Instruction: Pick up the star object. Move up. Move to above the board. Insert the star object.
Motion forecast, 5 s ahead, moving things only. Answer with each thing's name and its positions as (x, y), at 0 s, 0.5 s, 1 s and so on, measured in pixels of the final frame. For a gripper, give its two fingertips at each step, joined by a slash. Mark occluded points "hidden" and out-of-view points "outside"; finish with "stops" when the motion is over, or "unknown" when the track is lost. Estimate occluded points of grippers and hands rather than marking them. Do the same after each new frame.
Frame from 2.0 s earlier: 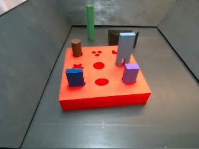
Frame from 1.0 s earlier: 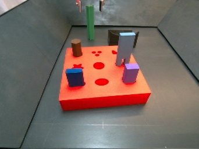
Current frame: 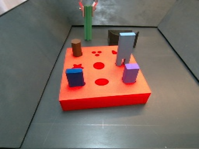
green star peg: (88, 23) (86, 23) (85, 22) (85, 15) (85, 7) (85, 1) (86, 1) (88, 1) (94, 2) (92, 2) (85, 2)
gripper: (92, 16)/(84, 17) (91, 16)/(83, 16) (89, 15)/(81, 16) (89, 7)/(80, 7) outside outside outside outside outside outside outside

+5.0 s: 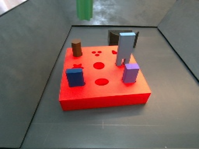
green star peg: (85, 2) (84, 7) (84, 11) (83, 15) (80, 20) (76, 25) (75, 33) (77, 34) (77, 38) (77, 41) (77, 42)
gripper: outside outside outside outside (86, 3)/outside (82, 16)/(72, 12) (81, 28)/(72, 23) (83, 27)/(74, 22) (83, 32)/(74, 26) (84, 35)/(75, 30) (83, 36)/(74, 31)

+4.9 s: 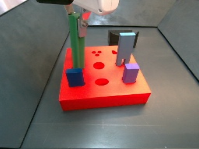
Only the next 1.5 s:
green star peg: (77, 42) (76, 41) (75, 43) (79, 50)
gripper: (83, 36)/(75, 31) (83, 36)/(74, 31) (81, 37)/(73, 32) (83, 42)/(75, 37)

